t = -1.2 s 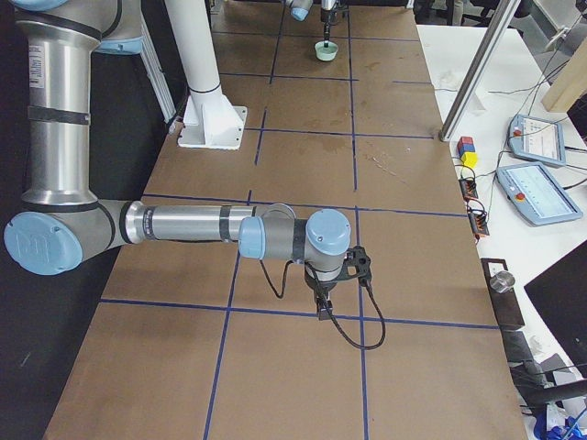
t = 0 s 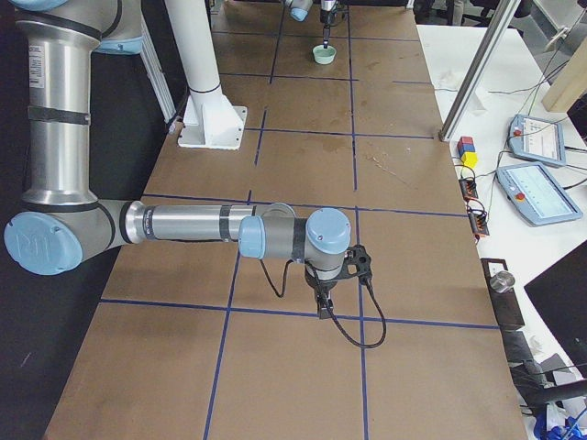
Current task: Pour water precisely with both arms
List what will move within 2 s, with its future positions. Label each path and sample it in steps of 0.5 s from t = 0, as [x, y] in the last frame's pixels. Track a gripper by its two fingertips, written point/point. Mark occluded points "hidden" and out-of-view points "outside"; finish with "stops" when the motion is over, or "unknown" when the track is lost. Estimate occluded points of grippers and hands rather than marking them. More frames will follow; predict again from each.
robot's left gripper: [329, 45]/[328, 50] [335, 31]/[333, 37] [338, 4]/[334, 11] outside/[330, 0] outside/[326, 1]

